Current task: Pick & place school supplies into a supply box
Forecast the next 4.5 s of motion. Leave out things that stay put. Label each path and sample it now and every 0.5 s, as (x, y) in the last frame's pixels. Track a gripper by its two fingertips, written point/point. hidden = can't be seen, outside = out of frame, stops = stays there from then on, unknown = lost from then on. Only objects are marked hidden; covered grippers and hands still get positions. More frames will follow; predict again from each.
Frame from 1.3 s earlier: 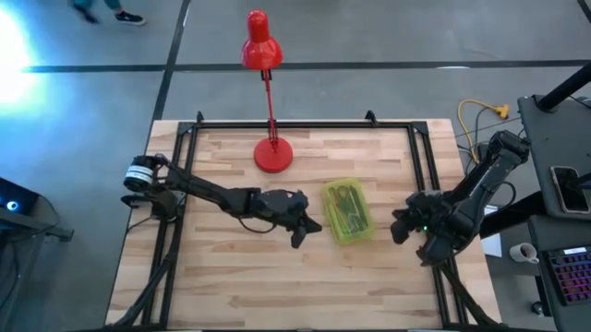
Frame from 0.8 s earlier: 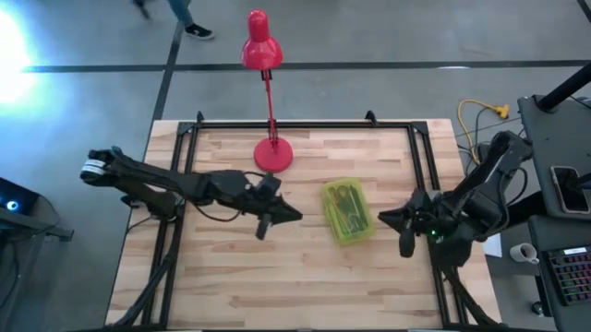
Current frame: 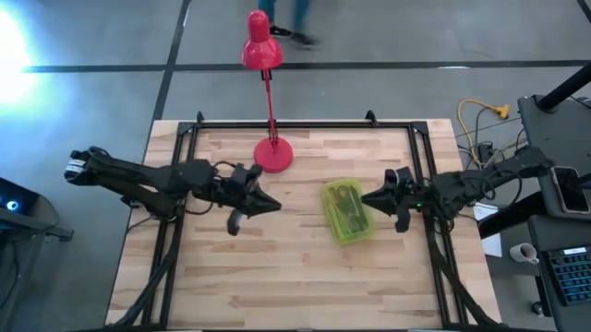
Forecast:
robot's left gripper: (283, 206)/(283, 206) (255, 189)/(255, 189) (240, 192)/(240, 193) (240, 185)/(240, 185) (245, 184)/(245, 184) (242, 183)/(242, 183) (227, 174)/(227, 174) (238, 179)/(238, 179) (245, 185)/(245, 186) (246, 192)/(246, 192)
robot's right gripper: (359, 202)/(359, 200) (372, 199)/(371, 197) (381, 189)/(381, 187) (384, 188)/(383, 186) (378, 186)/(378, 184) (380, 176)/(380, 175) (387, 156)/(388, 155) stops

